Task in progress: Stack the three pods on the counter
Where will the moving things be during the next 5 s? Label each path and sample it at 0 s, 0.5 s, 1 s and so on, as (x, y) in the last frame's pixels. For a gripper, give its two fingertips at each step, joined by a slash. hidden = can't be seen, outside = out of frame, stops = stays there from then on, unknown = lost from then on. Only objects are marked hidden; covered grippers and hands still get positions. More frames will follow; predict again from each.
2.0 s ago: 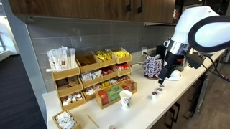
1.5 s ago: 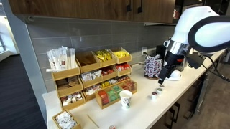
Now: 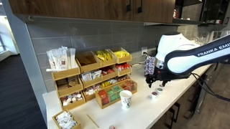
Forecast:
white coffee pod with dark red lid: (155, 96) (155, 96) (155, 96) (155, 96) (154, 95) (153, 93) (154, 88) (155, 85) (159, 84) (159, 85) (160, 87)
gripper: (163, 85)/(150, 87) (164, 93)/(151, 92) (162, 94)/(149, 92) (160, 95)/(148, 92) (158, 95)/(151, 93) (159, 96)/(150, 93) (156, 93)/(150, 91) (159, 84)/(153, 82) (162, 85)/(156, 83) (165, 87)/(158, 85) (164, 87)/(158, 85)

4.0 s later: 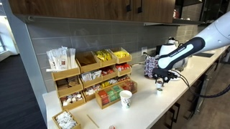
gripper: (162, 85)/(156, 83) (165, 87)/(158, 85) (164, 87)/(158, 85) (164, 89)/(157, 87) (163, 88)/(157, 87) (163, 88)/(157, 86) (163, 88)/(157, 86) (163, 88)/(157, 86) (166, 87)/(156, 84) (168, 86)/(157, 82) (168, 85)/(157, 82)

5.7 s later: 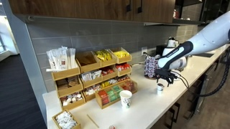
white coffee pod with brown lid: (161, 87) (161, 87) (161, 87) (161, 83) (162, 77) (162, 78) (162, 81) (161, 82) stops
gripper: (168, 86)/(158, 83) (167, 88)/(157, 85) (164, 87)/(158, 86) (164, 84)/(159, 82) (165, 77)/(160, 75) (166, 78)/(160, 77) (165, 80)/(159, 79) (164, 82)/(158, 80) stops

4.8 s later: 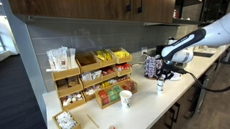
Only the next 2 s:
gripper: (163, 82)/(158, 80) (164, 82)/(157, 81) (166, 80)/(156, 77) (168, 74)/(159, 72) (173, 69)/(164, 68)

